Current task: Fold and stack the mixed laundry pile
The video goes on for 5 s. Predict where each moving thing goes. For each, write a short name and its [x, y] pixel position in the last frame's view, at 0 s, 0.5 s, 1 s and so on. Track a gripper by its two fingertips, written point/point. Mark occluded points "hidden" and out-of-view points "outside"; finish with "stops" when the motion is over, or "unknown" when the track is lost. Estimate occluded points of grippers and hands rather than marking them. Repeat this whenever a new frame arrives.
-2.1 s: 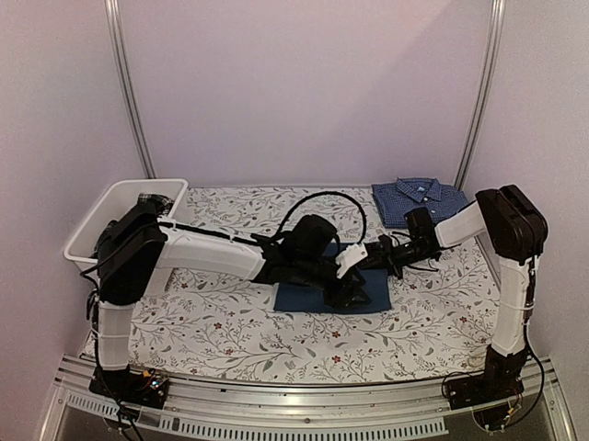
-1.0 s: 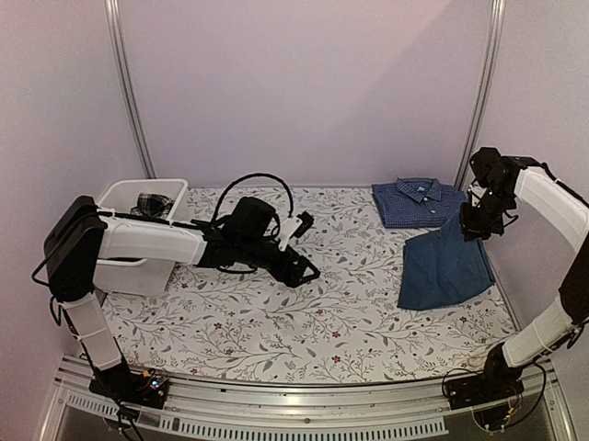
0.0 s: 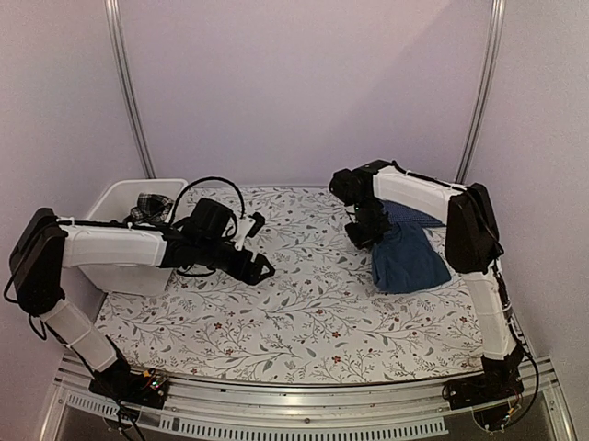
dark blue folded T-shirt: [407, 261] [361, 269] [362, 270] [346, 280] [324, 294] [325, 294] [325, 293] [325, 292] [325, 292] [325, 291] [327, 288]
robot's left gripper: [250, 260]/[273, 272] [239, 257]/[263, 262] [323, 250]/[340, 256] [302, 280]/[317, 284] [283, 265]/[297, 275] [346, 310]/[353, 329] [344, 326]/[348, 342] [337, 308]/[344, 326] [285, 247]/[299, 252] [278, 254]/[285, 254] [266, 251]/[279, 249]
robot's right gripper: [371, 248]/[373, 247] [289, 256]/[310, 259] [377, 236]/[390, 243] [356, 288]/[368, 293] [373, 259]/[380, 266] [384, 290]/[391, 294] [384, 278]/[384, 278] [384, 274]/[392, 277] [366, 261]/[376, 265] [355, 302]/[365, 305] [377, 262]/[390, 267]

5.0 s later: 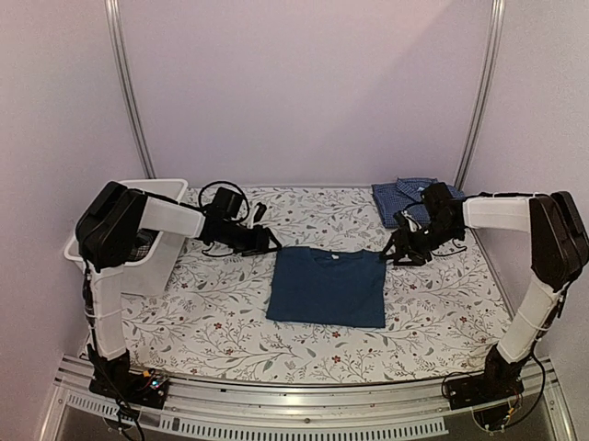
dark blue folded T-shirt: [328, 288] [328, 288] [328, 288] [326, 283] [324, 279] [323, 277] [323, 277] [324, 276] [325, 274] [326, 274] [330, 273]
robot's left gripper: [267, 250]/[280, 248] [276, 253]/[284, 251] [284, 248]/[284, 247] [272, 238]/[272, 238] [264, 241]/[275, 238] [305, 219]/[318, 231] [360, 306]/[363, 320] [366, 308]/[366, 308] [370, 293]/[370, 293] [375, 281]/[375, 281] [373, 285]/[373, 285]
robot's right gripper: [380, 259]/[393, 264] [378, 261]/[388, 266] [375, 254]/[378, 255] [373, 242]/[374, 242] [364, 237]/[373, 241] [384, 233]/[397, 241] [391, 274]/[403, 288] [393, 285]/[403, 302] [377, 283]/[387, 303] [366, 268]/[372, 288] [357, 262]/[361, 278]

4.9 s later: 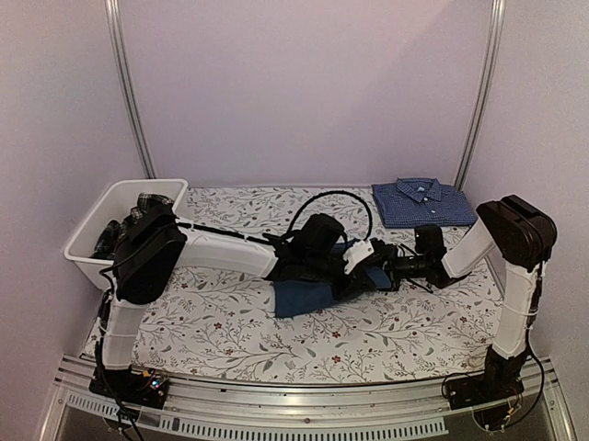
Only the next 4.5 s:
dark blue folded T-shirt: [329, 276] [340, 253] [356, 230] [375, 206] [387, 190] [397, 184] [407, 184] [416, 193] [423, 201] [422, 202]
robot's left gripper: [373, 286]/[373, 286] [358, 268]/[369, 288] [304, 239]/[327, 258] [297, 244]/[321, 264] [294, 244]/[318, 266] [294, 244]/[318, 266] [293, 242]/[317, 265] [293, 239]/[317, 262] [292, 239]/[316, 262] [278, 230]/[305, 246]
robot's right gripper: [358, 263]/[362, 280] [351, 247]/[352, 248] [363, 206]/[364, 206] [394, 189]/[396, 189] [397, 160]/[399, 159] [407, 154]/[409, 154] [417, 159]/[419, 159] [437, 176]/[440, 176] [458, 176]/[471, 178] [450, 173]/[466, 176]

